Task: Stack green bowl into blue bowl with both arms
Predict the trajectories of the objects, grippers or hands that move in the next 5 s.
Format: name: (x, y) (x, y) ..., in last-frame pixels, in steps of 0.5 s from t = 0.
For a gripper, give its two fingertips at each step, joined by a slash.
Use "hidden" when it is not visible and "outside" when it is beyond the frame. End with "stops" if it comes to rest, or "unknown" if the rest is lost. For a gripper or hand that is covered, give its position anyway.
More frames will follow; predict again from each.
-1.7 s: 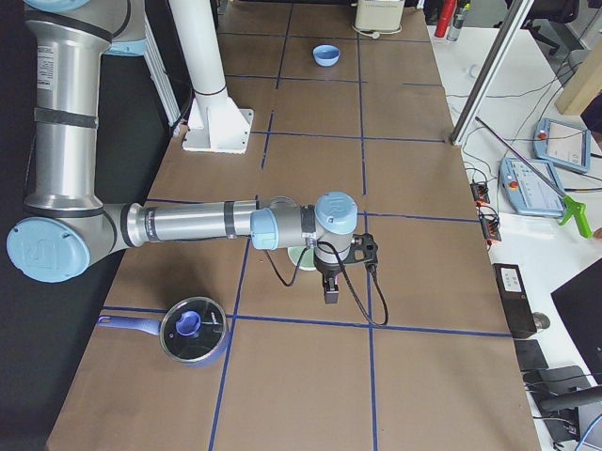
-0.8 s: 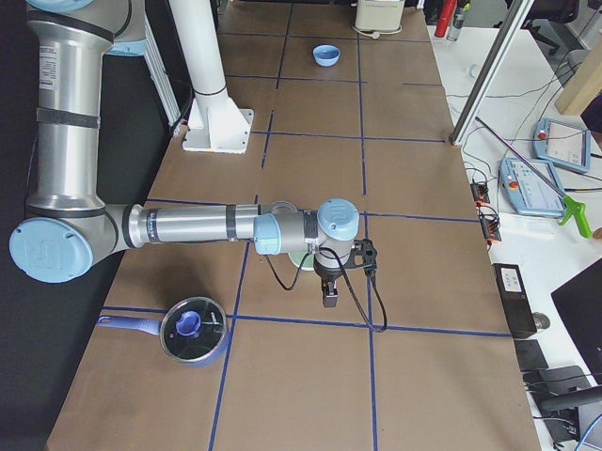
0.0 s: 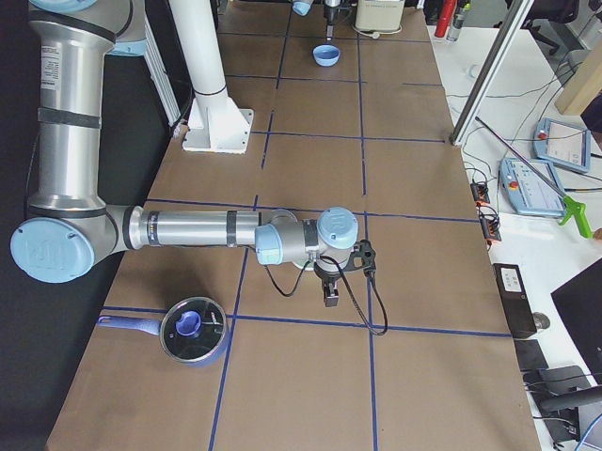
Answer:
blue bowl: (326, 55) (330, 60) (334, 64) (328, 90) (318, 124) (319, 128) stops
green bowl: (308, 254) (308, 254) (308, 254) (308, 254) (308, 254) (308, 254) (308, 254) (308, 252) (311, 245) (313, 237) (320, 176)
robot's left gripper: (327, 39)/(327, 46) (324, 49)/(324, 54) (331, 59)/(331, 59) (325, 96)/(326, 96) (316, 120)/(316, 120) (316, 124)/(316, 125) (317, 117)/(318, 122) (317, 100)/(319, 106) (319, 98)/(320, 103) (320, 96)/(321, 101) (315, 83)/(316, 86)
robot's right gripper: (323, 270)/(328, 300) (322, 267)/(327, 297) (322, 266)/(327, 296) (323, 264)/(328, 293) (325, 261)/(331, 290) (326, 260)/(332, 289) (324, 255)/(330, 284) (324, 243)/(327, 270) (309, 256)/(311, 281) (313, 263)/(313, 270) (324, 190)/(325, 191)

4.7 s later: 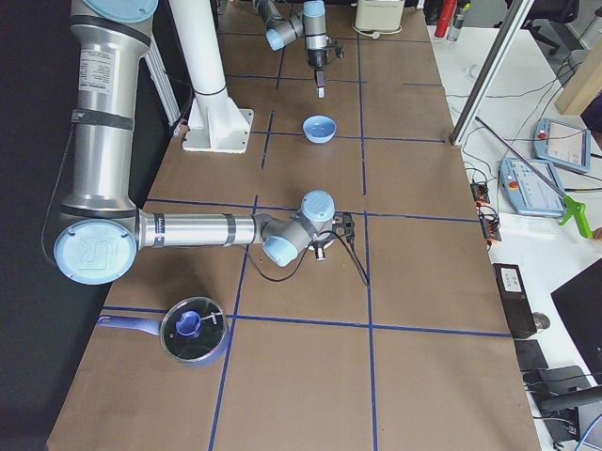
green bowl: (314, 235) (323, 145) (322, 117) (321, 116) (321, 121) (321, 126) stops
robot's left gripper: (319, 94)/(321, 98) (313, 76)/(314, 79) (313, 69)/(315, 72) (313, 69)/(315, 72) (313, 70)/(315, 73) (314, 70)/(315, 73) (315, 65)/(316, 71) (333, 48)/(329, 57) (345, 8)/(338, 18) outside/(332, 1) outside/(331, 1)
robot's right gripper: (318, 247)/(318, 250) (324, 158)/(324, 160) (319, 125)/(319, 126) (318, 127)/(317, 128) (320, 132)/(320, 133) (321, 130)/(318, 145) (334, 157)/(331, 179) (349, 243)/(355, 270) (344, 286)/(354, 318) (337, 295)/(347, 330) (335, 289)/(345, 322)

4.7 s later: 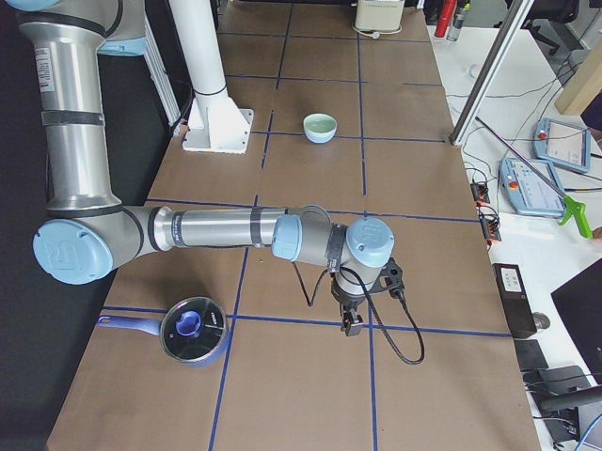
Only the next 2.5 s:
robot's right gripper: (335, 294)/(345, 328) (335, 287)/(345, 320) (333, 290)/(343, 323) (328, 297)/(337, 330) (322, 303)/(333, 336) (327, 299)/(336, 332)

